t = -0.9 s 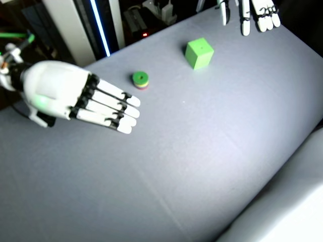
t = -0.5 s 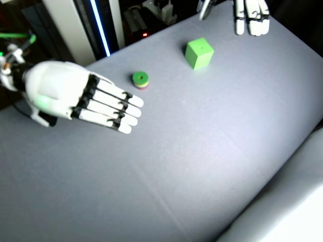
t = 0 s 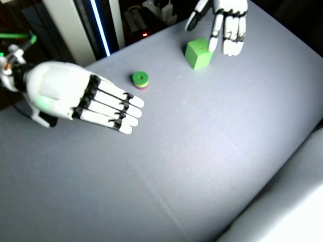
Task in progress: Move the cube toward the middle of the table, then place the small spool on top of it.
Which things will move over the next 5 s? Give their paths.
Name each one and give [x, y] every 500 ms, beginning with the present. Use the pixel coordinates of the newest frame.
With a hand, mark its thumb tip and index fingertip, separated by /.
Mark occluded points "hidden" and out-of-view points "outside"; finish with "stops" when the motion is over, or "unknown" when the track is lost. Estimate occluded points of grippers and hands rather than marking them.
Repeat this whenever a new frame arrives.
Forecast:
green cube: [199, 53] [199, 53] [202, 67] [204, 81] [194, 93] [194, 95] stops
left robot hand: [113, 86]/[143, 104] [113, 86]/[142, 104] [113, 87]/[143, 105] [114, 89]/[143, 106] [122, 85]/[154, 97] [123, 77]/[155, 87] [128, 71]/[153, 74] [132, 72]/[155, 73] [135, 76]/[153, 77] [135, 78]/[148, 78] [136, 78]/[149, 78]
right robot hand: [188, 30]/[211, 50] [189, 42]/[207, 67] [195, 56]/[210, 80] [200, 69]/[212, 93] [191, 80]/[202, 109] [202, 73]/[220, 98] [209, 43]/[238, 51] [213, 28]/[247, 31] [213, 27]/[244, 28] stops

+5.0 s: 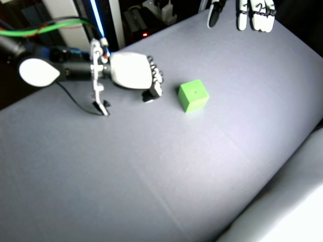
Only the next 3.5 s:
small multicoloured spool: hidden [174, 81] hidden hidden hidden [196, 90] hidden hidden
left robot hand: [136, 78]/[149, 78] [167, 78]/[182, 77] [178, 80]/[194, 79] [186, 83]/[202, 82] [188, 86]/[205, 85] [188, 87]/[207, 85] [184, 79]/[210, 76] [180, 71]/[214, 67]
right robot hand: [210, 27]/[242, 29] [208, 28]/[240, 33] [211, 29]/[242, 30] [212, 30]/[243, 28] [212, 30]/[242, 29] [212, 30]/[243, 29] [213, 25]/[252, 25] [215, 20]/[260, 21]

